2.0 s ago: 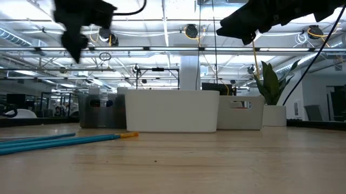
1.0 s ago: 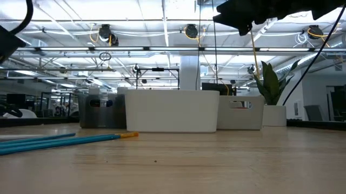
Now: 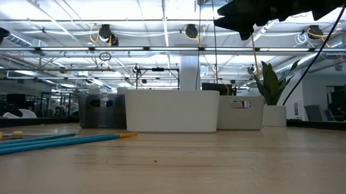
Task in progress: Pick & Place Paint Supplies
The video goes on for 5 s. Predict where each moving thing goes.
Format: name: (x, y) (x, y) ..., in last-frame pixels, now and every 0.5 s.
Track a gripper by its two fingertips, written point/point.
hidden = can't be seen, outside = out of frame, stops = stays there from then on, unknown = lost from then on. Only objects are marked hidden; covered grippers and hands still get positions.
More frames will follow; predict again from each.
yellow-handled scissors: (19, 135) (19, 135) (16, 134) (12, 134) (6, 130) (38, 79) (79, 17) (113, 9) (144, 15) (175, 20) (181, 31)
robot's left gripper: outside outside outside outside outside outside (67, 14)/(68, 12) (157, 26)/(158, 25) (160, 41)/(160, 41) (159, 33)/(160, 33) (168, 40)/(168, 40)
robot's right gripper: (218, 14)/(217, 23) (218, 15)/(217, 23) (218, 15)/(217, 23) (218, 15)/(217, 23) (218, 15)/(217, 23) (219, 18)/(217, 26) (219, 17)/(217, 25) (207, 18)/(206, 26) (189, 30)/(191, 37) (187, 25)/(190, 38) (185, 21)/(186, 35)

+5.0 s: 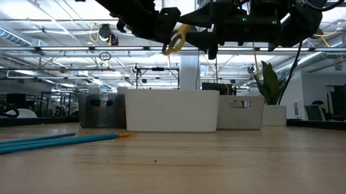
yellow-handled scissors: (181, 31) (184, 11) (184, 7) (191, 7) (208, 33) (218, 60) (227, 87) (234, 105) stops
robot's left gripper: (168, 40)/(168, 40) (167, 26)/(168, 25) (169, 23)/(174, 20) (162, 0)/outside outside (149, 29)/(153, 10) (149, 29)/(153, 9) (150, 28)/(152, 7) (149, 30)/(151, 11) (138, 46)/(140, 25) (94, 93)/(85, 70)
robot's right gripper: (185, 21)/(186, 35) (185, 22)/(185, 28) (187, 19)/(187, 21) (197, 12)/(197, 13) (215, 51)/(215, 52) (233, 80)/(233, 81) (236, 86)/(236, 89) (231, 86)/(233, 90) (214, 79)/(219, 80) (203, 44)/(203, 51) (207, 10)/(203, 18)

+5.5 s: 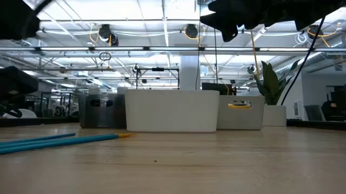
blue paintbrush: (32, 140) (36, 143) (38, 142) (39, 142) (34, 142) (27, 143) (63, 112) (132, 56) (156, 49) (160, 62) (161, 68)
blue fine-tipped paintbrush: (61, 141) (72, 142) (75, 142) (85, 145) (88, 144) stops
blue flat paintbrush: (67, 143) (78, 145) (82, 145) (96, 145) (104, 145) (109, 145) (112, 145) stops
robot's left gripper: outside (20, 138)/outside (98, 118)/(57, 119) (67, 131)/outside (70, 161)/(13, 179) (55, 168)/(51, 169) (110, 98)/(110, 98) outside (177, 9)/(177, 9) (181, 15)/(181, 15) (183, 59)/(183, 59)
robot's right gripper: (207, 9)/(203, 19) (208, 7)/(203, 17) (209, 9)/(204, 19) (209, 10)/(204, 20) (209, 10)/(204, 20) (208, 9)/(204, 18) (208, 9)/(204, 18) (196, 22)/(196, 31) (196, 29)/(196, 37) (209, 17)/(208, 27) (214, 20)/(213, 30)

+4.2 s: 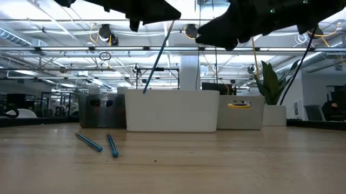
blue paintbrush: (159, 57) (161, 66) hidden hidden hidden hidden hidden hidden hidden hidden hidden
blue fine-tipped paintbrush: (89, 142) (89, 142) (89, 142) (89, 142) (89, 142) (89, 142) (89, 142) (89, 142) (87, 143) (77, 144) (67, 145)
robot's left gripper: (178, 14)/(178, 14) (181, 25)/(181, 25) (184, 72)/(184, 72) (182, 64)/(188, 60) (159, 22)/(146, 3) (99, 102)/(82, 103) (91, 131)/(71, 135) (81, 138)/(65, 139) (74, 139)/(70, 131) (94, 129)/(87, 112) (125, 118)/(109, 114)
robot's right gripper: (198, 32)/(199, 41) (214, 18)/(213, 28) (215, 22)/(214, 32) (216, 24)/(214, 33) stops

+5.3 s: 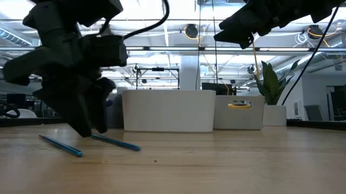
blue fine-tipped paintbrush: (61, 145) (61, 145) (72, 143) (84, 140) (98, 128) (125, 77) (150, 36) (158, 36) (160, 36) (164, 48) (169, 66)
blue flat paintbrush: (112, 141) (112, 141) (116, 138) (120, 135) (124, 133) stops
robot's left gripper: (104, 130)/(88, 132) (75, 109)/(55, 107) (53, 132)/(21, 138) (43, 138)/(21, 142) (25, 141)/(24, 141) (50, 114)/(49, 114) (103, 41)/(103, 41) (111, 43)/(111, 43) (116, 44)/(116, 44) (116, 44)/(116, 44) outside
robot's right gripper: (218, 26)/(216, 36) (218, 27)/(216, 37) (219, 25)/(217, 36) (219, 23)/(216, 34) (219, 22)/(216, 34) (218, 21)/(216, 33) (199, 15)/(196, 26) (189, 22)/(186, 32) (191, 30)/(190, 35) (191, 33)/(191, 34) (196, 35)/(196, 35)

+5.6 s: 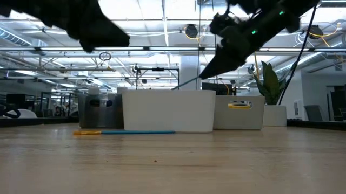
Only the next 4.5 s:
blue flat paintbrush: (124, 133) (124, 133) (124, 133) (124, 133) (123, 133) (124, 115) (131, 82) (156, 36) (161, 24) (162, 19)
robot's left gripper: (129, 41)/(129, 36) (129, 56)/(130, 51) (103, 84)/(102, 74) (95, 134)/(94, 136) (82, 144)/(80, 145) (79, 141)/(79, 142) (97, 77)/(97, 77) (128, 37)/(128, 37) (135, 20)/(135, 20) (134, 21)/(134, 21)
robot's right gripper: (205, 69)/(205, 69) (193, 74)/(196, 76) (194, 53)/(198, 60) (195, 52)/(197, 58) (195, 50)/(197, 56) (195, 50)/(197, 56) (193, 43)/(195, 52) (199, 11)/(193, 27) (197, 12)/(193, 25) (195, 12)/(192, 19)

